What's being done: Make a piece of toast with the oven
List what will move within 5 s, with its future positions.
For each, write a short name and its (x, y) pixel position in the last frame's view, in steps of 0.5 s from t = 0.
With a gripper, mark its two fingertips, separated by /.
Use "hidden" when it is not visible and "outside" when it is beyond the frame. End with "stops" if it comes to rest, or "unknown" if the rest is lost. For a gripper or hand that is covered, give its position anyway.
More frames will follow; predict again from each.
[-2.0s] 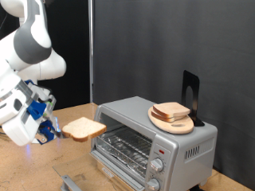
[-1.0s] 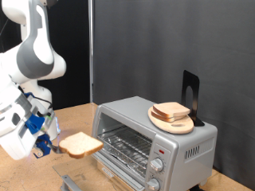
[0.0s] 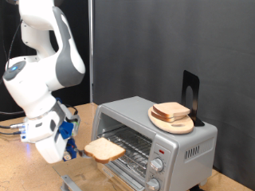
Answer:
slice of bread: (104, 150) (110, 142) (110, 142) (114, 144) (120, 150) (123, 147) (126, 142) (126, 141) (123, 143) (121, 145) (123, 143)
metal spatula with blue grip block: (73, 149) (82, 142) (81, 138) (85, 139) (92, 144) (95, 142) (98, 139) (97, 138) (94, 139) (92, 140) (94, 139)
gripper: (70, 154)/(72, 146) (78, 147)/(79, 140) (78, 144)/(80, 137) (82, 144)/(84, 138) (89, 150)/(91, 144) (93, 148)/(94, 142) (97, 142)/(97, 137) (95, 142)/(95, 136) (87, 146)/(88, 140) (86, 147)/(87, 141) (91, 144)/(91, 138)

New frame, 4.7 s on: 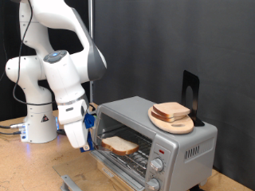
slice of bread: (120, 146) (126, 142) (129, 140) (126, 142) (125, 142) (126, 140) (127, 138) (130, 138) (130, 139) (129, 141) (129, 141)
metal spatula with blue grip block: (90, 141) (97, 138) (99, 136) (90, 138) (84, 138) (85, 135) (85, 132) (88, 131) (83, 133) (67, 138) (65, 132)
gripper: (87, 146)/(88, 140) (94, 142)/(94, 136) (99, 140)/(99, 134) (87, 143)/(88, 137) (78, 146)/(80, 139) (80, 142)/(81, 135) (83, 136)/(83, 130) (87, 135)/(87, 129) (80, 138)/(81, 131) (63, 143)/(65, 136) (61, 140)/(64, 132)

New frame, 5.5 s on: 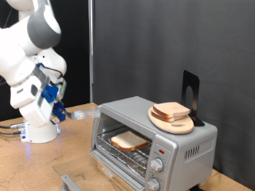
metal spatula with blue grip block: (63, 112) (78, 101) (93, 89) (112, 80) (128, 76) (136, 82) (135, 94) (135, 97) (135, 99) stops
gripper: (58, 118)/(60, 110) (62, 110)/(64, 102) (90, 93)/(89, 86) (110, 84)/(109, 79) (128, 78)/(127, 74) (134, 85)/(133, 80) (133, 97)/(133, 92) (133, 104)/(133, 97) (134, 104)/(133, 95) (130, 92)/(128, 81) (126, 87)/(124, 76)

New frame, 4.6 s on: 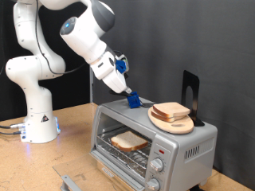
gripper: (129, 89)/(126, 79) (125, 86)/(124, 75) (107, 87)/(108, 75) (100, 88)/(101, 73) (86, 92)/(89, 73) (81, 92)/(88, 73) (72, 93)/(79, 73) (66, 93)/(73, 73) (47, 102)/(53, 80) (35, 135)/(45, 114) (35, 135)/(43, 113)

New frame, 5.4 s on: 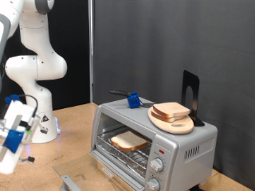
glass oven door with gray handle: (94, 180) (94, 180) (94, 180) (94, 180) (94, 180) (95, 174) (97, 165) (101, 159) (106, 153) (112, 149) (118, 147)
gripper: (35, 155)/(45, 135) (41, 175)/(52, 155) (48, 179)/(58, 160) (58, 175)/(66, 157) (66, 169)/(73, 150) (67, 157)/(73, 138) (70, 144)/(75, 125) (73, 134)/(78, 114) (81, 125)/(85, 105) (88, 120)/(92, 101) (95, 120)/(99, 101)

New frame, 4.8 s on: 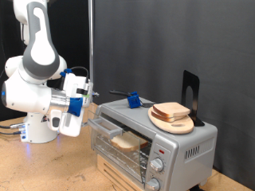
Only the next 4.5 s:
glass oven door with gray handle: (116, 147) (122, 146) stops
gripper: (93, 119)/(97, 100) (95, 120)/(99, 101) (82, 118)/(87, 99) (84, 110)/(86, 90) (83, 126)/(87, 105) (85, 127)/(90, 106) (95, 145)/(100, 123) (102, 150)/(106, 127) (120, 169)/(123, 144) (123, 174)/(125, 150)

